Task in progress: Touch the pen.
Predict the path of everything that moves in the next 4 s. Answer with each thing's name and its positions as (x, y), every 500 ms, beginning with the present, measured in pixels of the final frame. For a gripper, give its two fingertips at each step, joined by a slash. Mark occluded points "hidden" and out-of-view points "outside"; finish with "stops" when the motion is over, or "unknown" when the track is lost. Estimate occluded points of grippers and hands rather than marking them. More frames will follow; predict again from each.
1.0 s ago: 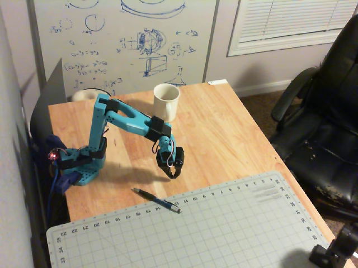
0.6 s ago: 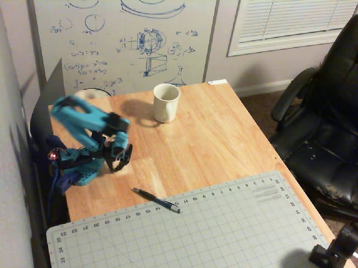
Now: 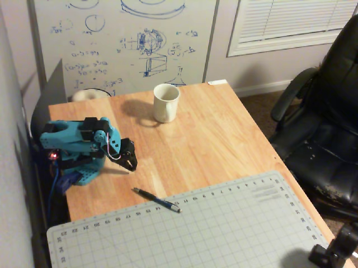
robot gripper: (133, 171)/(135, 170) (139, 165)/(142, 163) (149, 173)/(151, 171) (157, 185)/(159, 185) (156, 193)/(159, 192) (155, 196)/(157, 195) stops

